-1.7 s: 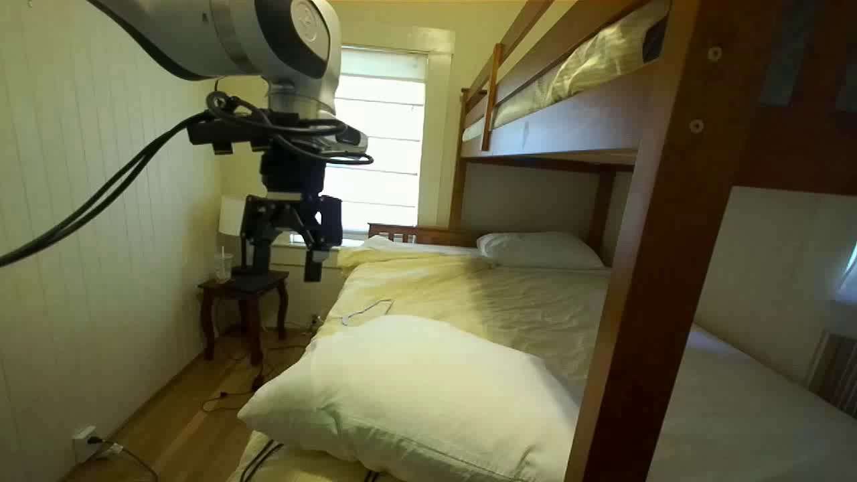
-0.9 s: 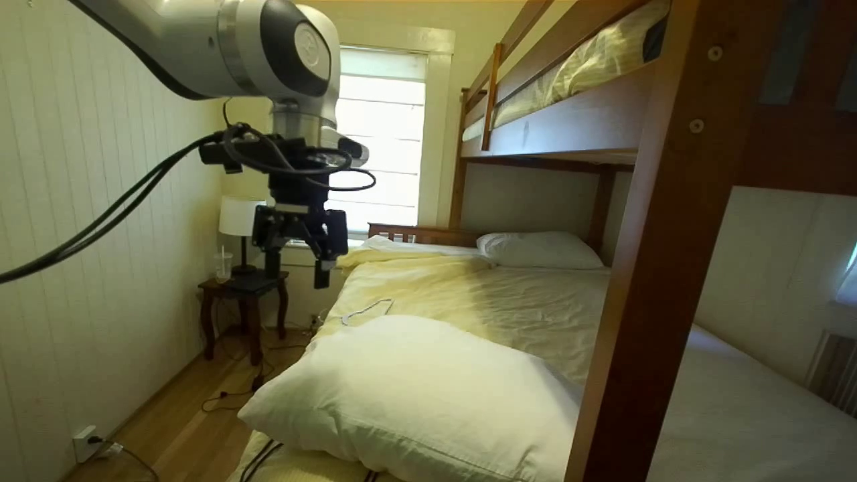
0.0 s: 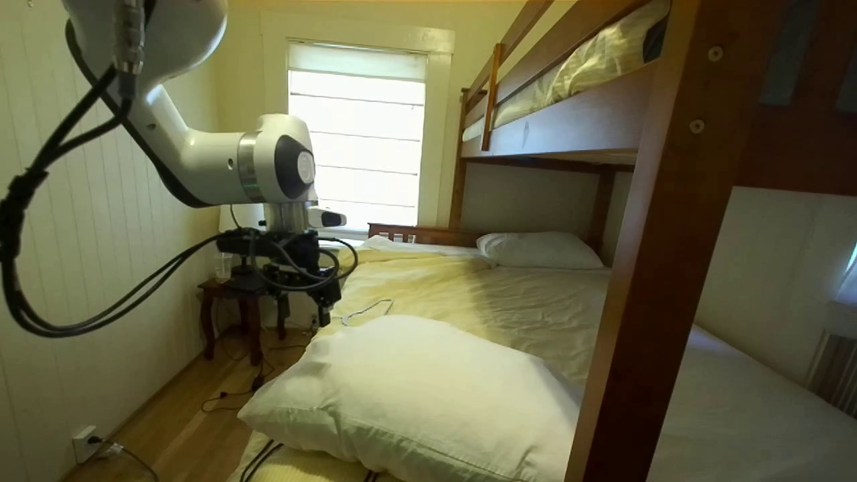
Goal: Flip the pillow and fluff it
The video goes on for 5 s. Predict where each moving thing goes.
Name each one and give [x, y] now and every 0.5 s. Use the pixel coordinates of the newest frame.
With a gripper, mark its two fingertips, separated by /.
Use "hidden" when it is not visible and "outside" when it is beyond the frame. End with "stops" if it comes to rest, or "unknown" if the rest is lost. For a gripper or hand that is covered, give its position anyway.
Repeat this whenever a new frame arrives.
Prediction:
white pillow: [428, 402] [428, 402] [428, 402] [428, 402] [429, 406] [430, 406] [430, 406] [430, 401] [429, 391] [425, 376] [417, 358]
gripper: [324, 324]/[287, 318] [329, 327]/[293, 322] [327, 344]/[293, 342] [321, 366]/[286, 366] [331, 391]/[297, 394] [320, 393]/[304, 395] [310, 394]/[310, 394] [312, 375]/[312, 375] [322, 314]/[322, 314] [334, 288]/[334, 288] [338, 248]/[338, 248]

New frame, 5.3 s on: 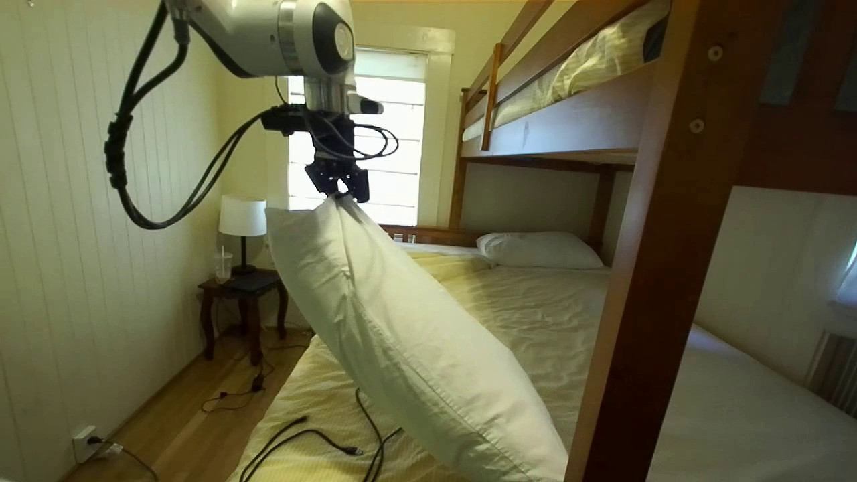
white pillow: [412, 348] [365, 300] [354, 297] [333, 285] [275, 266] [213, 247] [243, 267] [296, 295] [307, 321] [310, 327] [339, 358]
gripper: [339, 215]/[339, 215] [342, 148]/[342, 148] [339, 149]/[339, 149] [313, 141]/[313, 141] [298, 92]/[298, 92] [263, 70]/[263, 70] [321, 96]/[321, 96] [373, 156]/[373, 156] [409, 215]/[409, 215] [422, 222]/[422, 222] [509, 287]/[509, 287]

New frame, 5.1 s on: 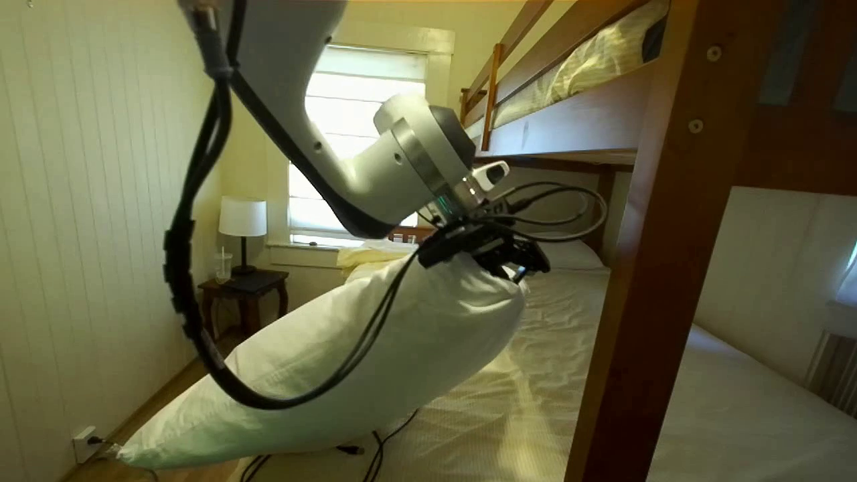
white pillow: [343, 363] [375, 393] [383, 404] [392, 414] [404, 424] stops
gripper: [521, 296]/[521, 296] [593, 350]/[590, 352] [595, 290]/[571, 312] [553, 226]/[523, 262] [497, 252]/[461, 274] [415, 265]/[374, 274] [372, 266]/[324, 270] [340, 264]/[284, 267] [355, 285]/[301, 289] [309, 400]/[268, 405] [296, 460]/[273, 463]

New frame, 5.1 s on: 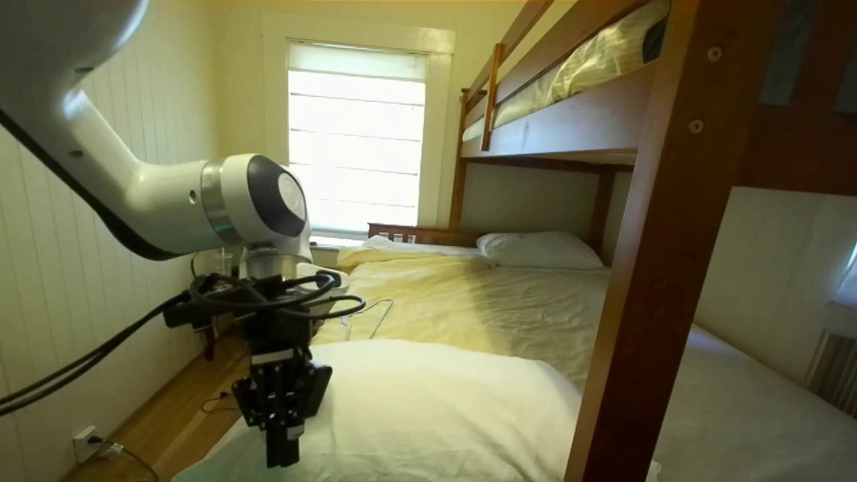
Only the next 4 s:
white pillow: [407, 427] [409, 427] [416, 427] [431, 423] [448, 416] [450, 417] [446, 421] stops
gripper: [295, 460]/[280, 461] [324, 475]/[324, 475] [349, 469]/[348, 469] [366, 462]/[365, 462] [401, 427]/[401, 427] [395, 464]/[394, 464] [382, 480]/[381, 479] [396, 433]/[380, 431] [396, 308]/[363, 308]

